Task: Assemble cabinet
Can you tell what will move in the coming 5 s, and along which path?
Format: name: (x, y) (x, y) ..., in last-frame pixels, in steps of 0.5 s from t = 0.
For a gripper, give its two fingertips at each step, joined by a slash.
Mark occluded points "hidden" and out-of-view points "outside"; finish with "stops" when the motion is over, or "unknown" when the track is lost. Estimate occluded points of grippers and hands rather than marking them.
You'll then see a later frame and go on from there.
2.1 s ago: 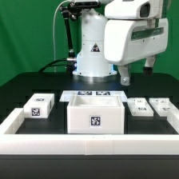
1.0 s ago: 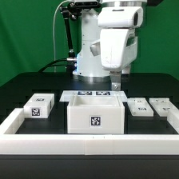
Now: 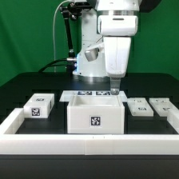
white cabinet body: (96, 113) (96, 113) (96, 113) (96, 113) (96, 113) (96, 113) (93, 112) (93, 113) (105, 118) (121, 120) (135, 121)
gripper: (114, 94)/(114, 85) (111, 96)/(110, 87) (109, 97)/(109, 87) (106, 102)/(105, 91) (104, 110)/(104, 98) (104, 107)/(104, 101) (104, 104)/(104, 104) (104, 105)/(104, 104) (110, 110)/(110, 110) (120, 112)/(120, 112) (136, 114)/(136, 113)

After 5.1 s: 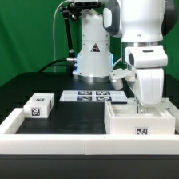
white cabinet body: (138, 121) (153, 122) stops
gripper: (141, 114)/(140, 114) (158, 115)/(157, 114) (159, 118)/(154, 111) (161, 121)/(152, 109) (160, 101)/(153, 92) (163, 93)/(157, 85) (168, 93)/(161, 86) (168, 104)/(161, 95) (166, 106)/(161, 100) (163, 104)/(163, 103) (163, 102)/(163, 102)

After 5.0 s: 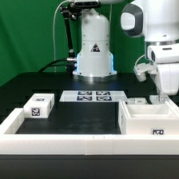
white cabinet door with handle: (164, 104) (160, 94) (157, 95) (155, 95) (154, 96) (153, 96) (153, 96) (153, 96) (152, 96) stops
gripper: (163, 102)/(163, 102) (160, 92)/(159, 91) (153, 92)/(153, 92) (154, 93)/(154, 92) (154, 93)/(153, 93) (151, 93)/(151, 93) (152, 94)/(152, 94) (153, 95)/(152, 94) (151, 93)/(151, 92) stops

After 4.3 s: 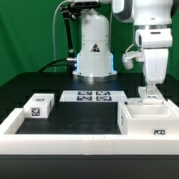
white cabinet door with handle: (152, 95) (152, 95) (152, 94) (153, 94) (154, 94) (154, 95) (154, 96) (156, 98) (158, 102) (160, 106) (162, 108)
gripper: (151, 93)/(150, 92) (151, 92)/(150, 92) (150, 94)/(150, 93) (152, 91)/(152, 90) (153, 91)/(152, 91) (152, 93)/(152, 92) (153, 93)/(152, 93) (155, 97)/(155, 96) (156, 99)/(156, 98) (158, 103)/(158, 102) (160, 108)/(159, 107)

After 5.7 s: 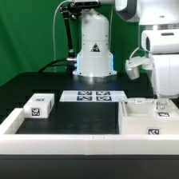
white cabinet door with handle: (140, 107) (140, 107) (140, 107) (140, 107) (140, 107) (140, 107) (140, 107) (140, 106) (140, 106) (140, 105) (139, 99)
gripper: (161, 110)/(159, 106) (163, 114)/(157, 102) (157, 99)/(152, 89) (154, 97)/(149, 88) (148, 90)/(144, 82) (145, 91)/(143, 83) (142, 100)/(140, 92) (142, 109)/(140, 99) (141, 106)/(140, 102) (141, 104)/(140, 104) (140, 96)/(140, 95)

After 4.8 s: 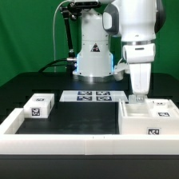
white cabinet body: (150, 121) (150, 121) (150, 121) (150, 121) (150, 121) (152, 122) (154, 122) stops
white cabinet door with handle: (162, 110) (162, 110) (162, 110) (162, 110) (162, 110) (163, 110) (165, 110) stops
white cabinet door with handle: (140, 103) (138, 92) (133, 94) (129, 95) (133, 95) (134, 96) (134, 97) (134, 97) (133, 98) (133, 99) (134, 100)
gripper: (140, 103)/(140, 102) (138, 90)/(138, 89) (129, 92)/(129, 91) (131, 92)/(132, 91) (134, 93)/(134, 92) (134, 94)/(134, 93) (135, 94)/(135, 94) (134, 94)/(134, 94) (134, 95)/(134, 94) (132, 96)/(132, 95) (133, 97)/(133, 97)

